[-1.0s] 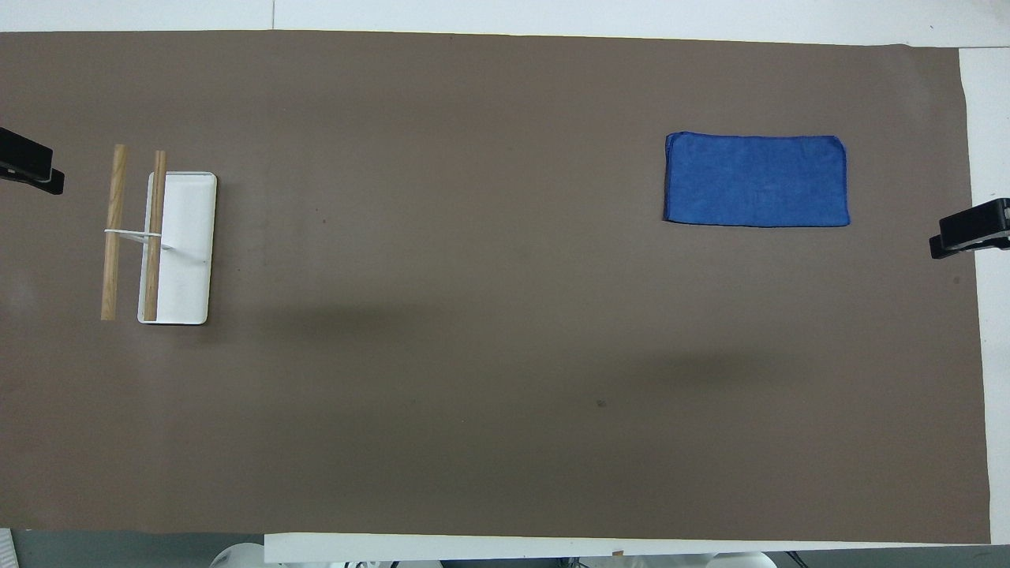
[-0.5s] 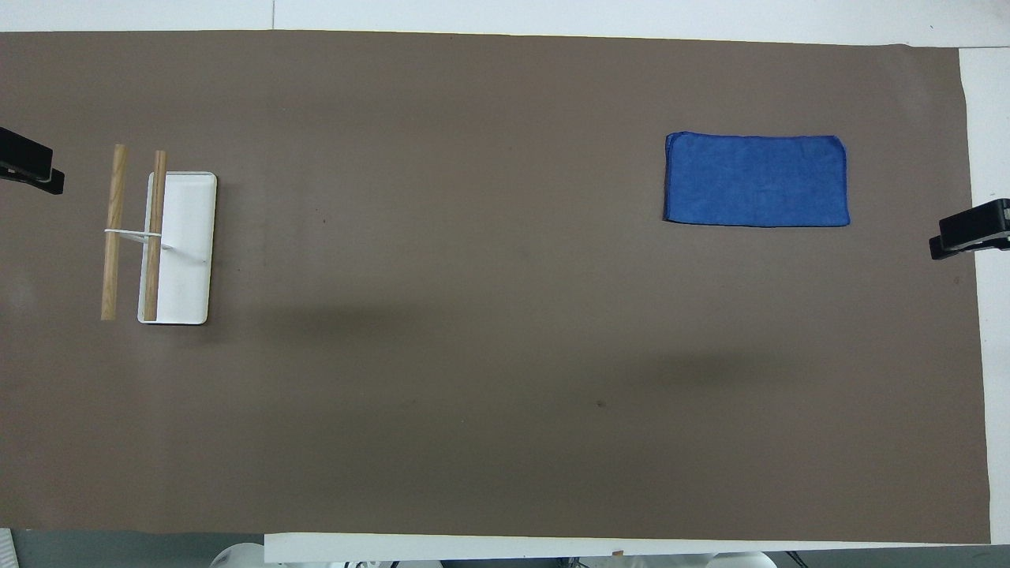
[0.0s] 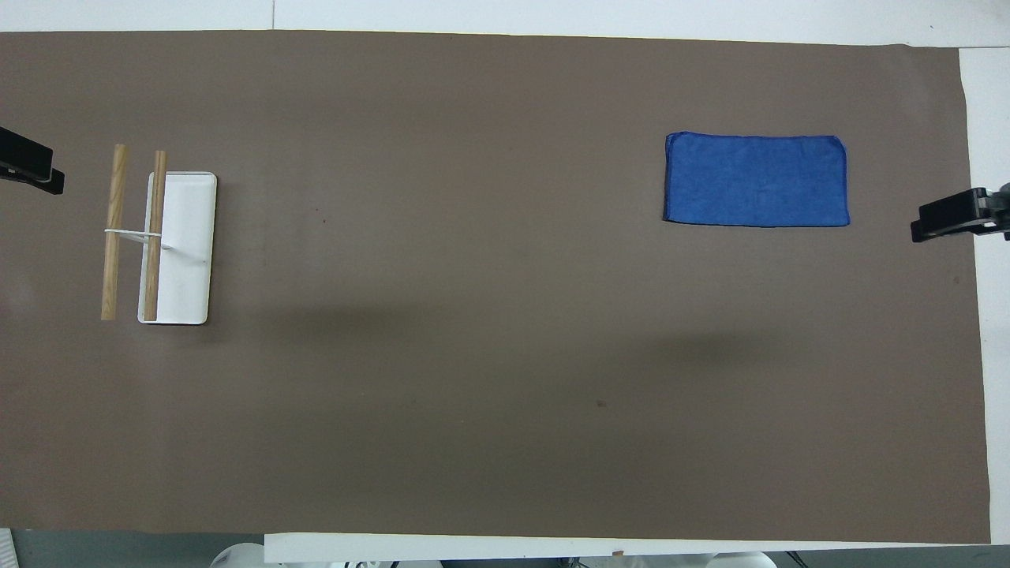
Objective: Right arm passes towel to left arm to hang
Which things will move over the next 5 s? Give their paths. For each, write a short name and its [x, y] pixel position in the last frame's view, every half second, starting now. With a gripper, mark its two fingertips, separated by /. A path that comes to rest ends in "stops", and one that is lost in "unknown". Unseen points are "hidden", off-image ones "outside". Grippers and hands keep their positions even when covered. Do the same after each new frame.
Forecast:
blue towel: [756, 180] [756, 180] [756, 180] [756, 180] [752, 182] [733, 188] [653, 193] [446, 222] [347, 254] [338, 246] [339, 248]
robot's left gripper: [36, 179]/outside [36, 179]/outside [36, 179]/outside [36, 179]/outside [36, 179]/outside [36, 179]/outside [36, 179]/outside [71, 194]/outside [145, 181]/[72, 228] [252, 189]/[213, 253] [287, 207]/[265, 251]
robot's right gripper: [1001, 230]/[915, 232] [838, 201]/[775, 203] [792, 215]/[741, 216] [768, 210]/[723, 212] [756, 209]/[733, 210] [749, 208]/[747, 209] [628, 194]/[626, 193] [438, 199]/[436, 196] [356, 222]/[354, 220] stops

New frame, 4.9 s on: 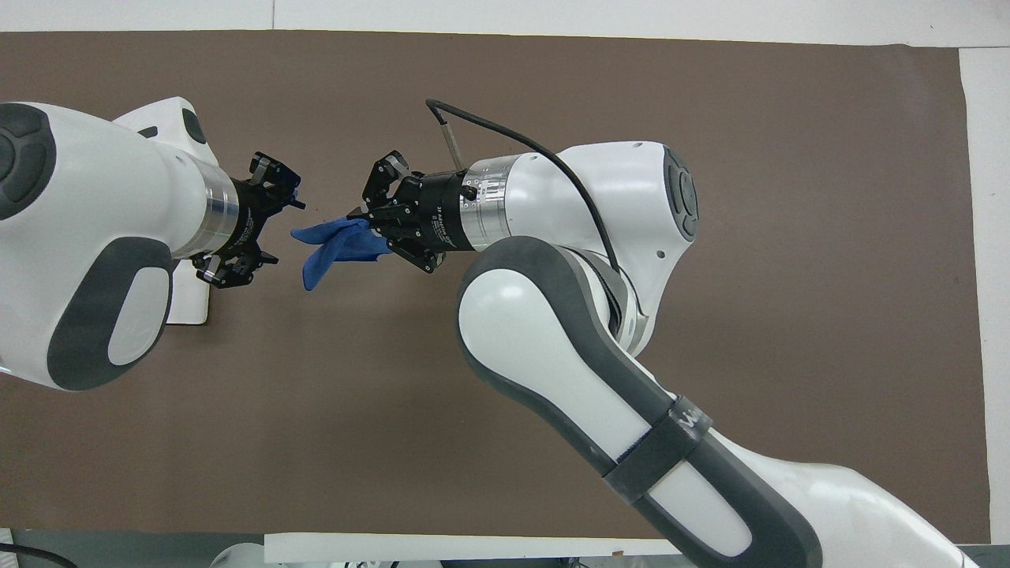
blue towel: [339, 248] [339, 249] [339, 249] [318, 254] [274, 238] [193, 226] [132, 222] [127, 225] [128, 228] [156, 229] [156, 229]
robot's left gripper: [284, 201]/[257, 254] [301, 220]/[287, 248] [294, 233]/[293, 234] [277, 216]/[276, 217] [204, 201]/[203, 202] [84, 182]/[83, 183] outside outside outside outside outside
robot's right gripper: [354, 221]/[353, 218] [351, 221]/[350, 219] [346, 223]/[345, 220] [363, 236]/[343, 204] [556, 223]/[493, 198] [796, 181]/[723, 181] [1008, 208]/[903, 204] outside/[940, 216] outside/[940, 218] outside/[949, 243] outside/[946, 245]

